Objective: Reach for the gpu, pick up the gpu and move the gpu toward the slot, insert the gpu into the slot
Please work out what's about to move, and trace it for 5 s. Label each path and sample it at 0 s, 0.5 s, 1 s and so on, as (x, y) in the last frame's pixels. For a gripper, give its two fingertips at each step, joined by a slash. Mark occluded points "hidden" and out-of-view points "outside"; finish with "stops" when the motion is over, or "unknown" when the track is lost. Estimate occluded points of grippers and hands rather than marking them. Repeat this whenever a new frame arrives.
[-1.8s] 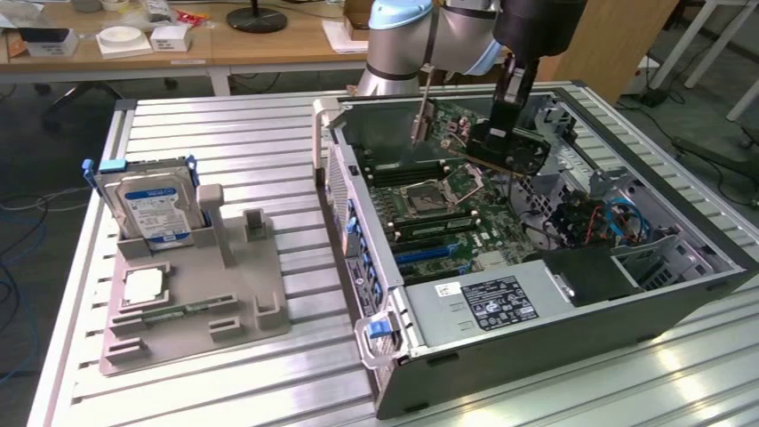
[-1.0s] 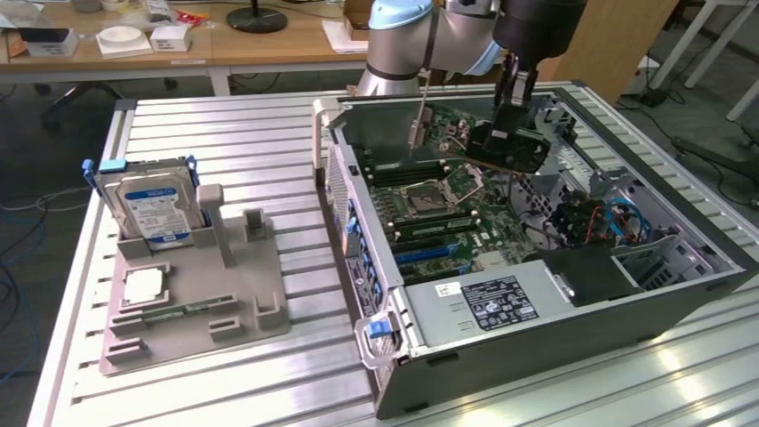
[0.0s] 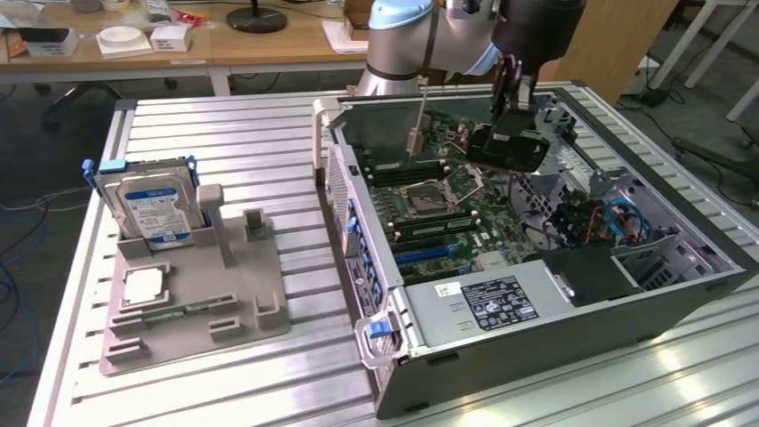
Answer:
graphics card: (478, 141) (476, 146) (474, 151) (472, 155) (467, 161) (461, 166) (455, 172) (452, 176) (449, 180) (448, 186) (448, 193)
gripper: (491, 147)/(492, 155) (490, 149)/(492, 157) (488, 152)/(491, 161) (485, 157)/(489, 166) (480, 162)/(484, 171) (476, 166)/(481, 175) (469, 171)/(474, 180) (465, 173)/(470, 183) (463, 178)/(468, 187) (462, 184)/(468, 193) (465, 193)/(471, 202)

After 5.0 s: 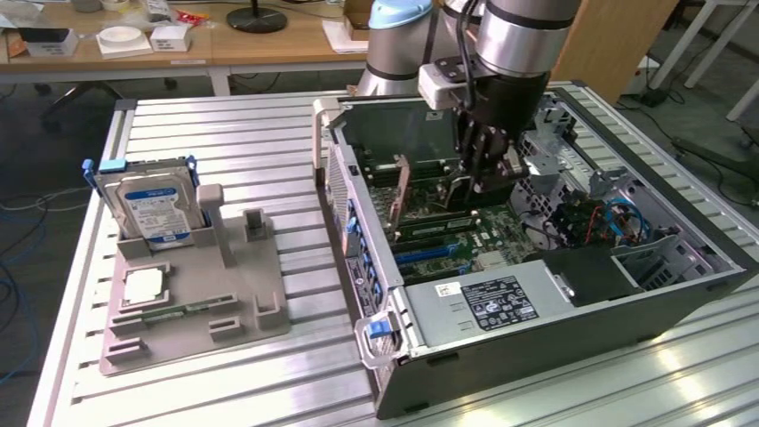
graphics card: (448, 193) (443, 199) (439, 204) (438, 207) (436, 211) (434, 213) (433, 217) (432, 219) (431, 220) (430, 222) (428, 225)
gripper: (465, 193)/(471, 202) (457, 199)/(462, 209) (454, 204)/(460, 214) (453, 207)/(458, 217) (450, 210)/(455, 220) (448, 214)/(453, 223) (446, 217)/(452, 226) (445, 219)/(450, 228) (443, 220)/(448, 230) (442, 223)/(447, 232) (440, 226)/(445, 235)

